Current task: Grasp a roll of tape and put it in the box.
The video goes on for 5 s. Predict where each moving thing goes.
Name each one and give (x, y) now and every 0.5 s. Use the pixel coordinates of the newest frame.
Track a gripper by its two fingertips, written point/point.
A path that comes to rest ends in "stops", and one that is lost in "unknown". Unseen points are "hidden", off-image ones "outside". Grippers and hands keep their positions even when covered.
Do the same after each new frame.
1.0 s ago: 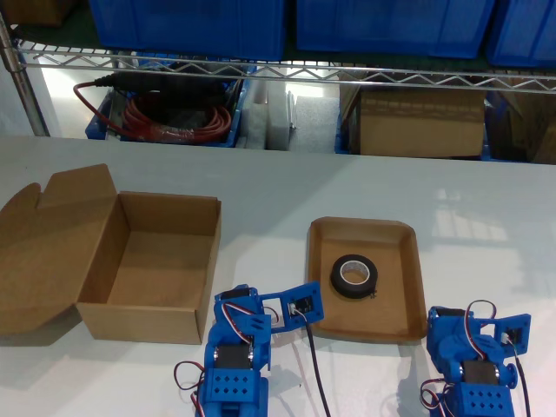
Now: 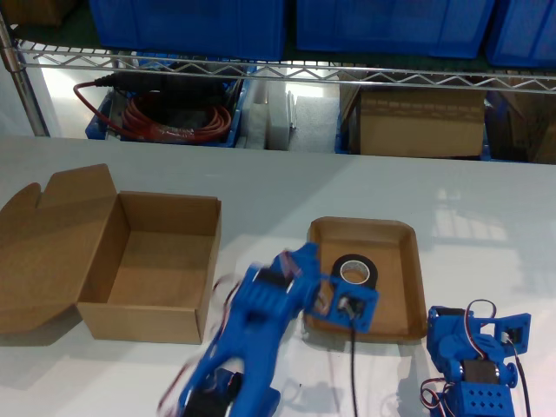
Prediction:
black tape roll: (354, 276) (354, 273) (355, 270) hidden hidden (149, 248) (155, 266) (160, 281) stops
left gripper: (313, 247)/(304, 278) (332, 247)/(321, 280) (351, 248)/(338, 281) (336, 222)/(325, 257) (170, 222)/(176, 261) (154, 226)/(162, 264) (205, 221)/(208, 253) (248, 229)/(246, 254) (257, 279)/(255, 289) (257, 288)/(255, 297) (257, 288)/(255, 297)

